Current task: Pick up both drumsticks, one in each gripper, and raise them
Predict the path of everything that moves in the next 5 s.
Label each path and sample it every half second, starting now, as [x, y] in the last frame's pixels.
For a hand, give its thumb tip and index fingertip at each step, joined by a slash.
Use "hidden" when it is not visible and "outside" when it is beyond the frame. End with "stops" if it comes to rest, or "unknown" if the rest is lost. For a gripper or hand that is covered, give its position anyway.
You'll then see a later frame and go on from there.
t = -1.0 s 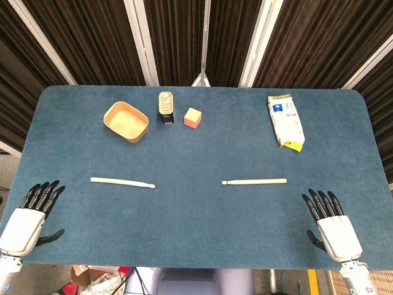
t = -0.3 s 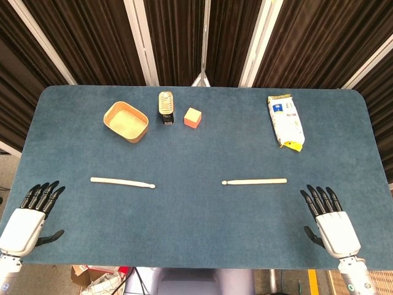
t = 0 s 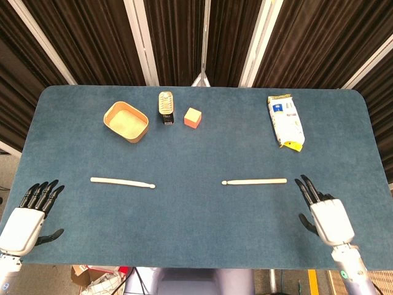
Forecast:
wooden drumstick: [254, 182] [254, 182] [254, 182] [254, 182] [255, 182] [254, 181] [245, 175] [241, 173] [243, 171] [247, 169] [249, 168]
left robot hand: [63, 229]/[64, 186] [64, 229]/[64, 186] [64, 229]/[66, 186] [64, 229]/[66, 186] [64, 229]/[66, 186] [65, 230]/[66, 186] [67, 228]/[68, 184] [76, 205]/[80, 164] [91, 181]/[96, 167] [104, 181]/[108, 171] [109, 184]/[112, 177]
right robot hand: [300, 214]/[295, 179] [277, 196]/[273, 178] [266, 187]/[262, 172] [268, 185]/[264, 170] [271, 185]/[268, 170] [271, 186]/[268, 172] [261, 184]/[260, 173] [257, 181]/[257, 173] [257, 178]/[259, 171] [261, 176]/[263, 169] [263, 176]/[265, 168]

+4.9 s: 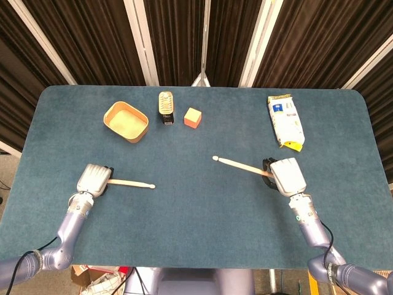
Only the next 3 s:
wooden drumstick: [123, 183] [123, 178] [133, 171] [159, 159] [186, 157] [185, 155] [182, 154]
wooden drumstick: [249, 168] [248, 168] [245, 166] [233, 159] [214, 152] [208, 152] [205, 153]
left robot hand: [108, 184]/[112, 176] [112, 185]/[115, 178] [122, 178]/[123, 171] [145, 166]/[146, 159] [170, 164]/[171, 155] [179, 161]/[179, 154] [183, 160]/[181, 154]
right robot hand: [263, 176]/[265, 168] [262, 176]/[264, 168] [260, 174]/[261, 167] [249, 167]/[252, 160] [232, 162]/[235, 154] [226, 163]/[228, 155] [223, 164]/[226, 156]

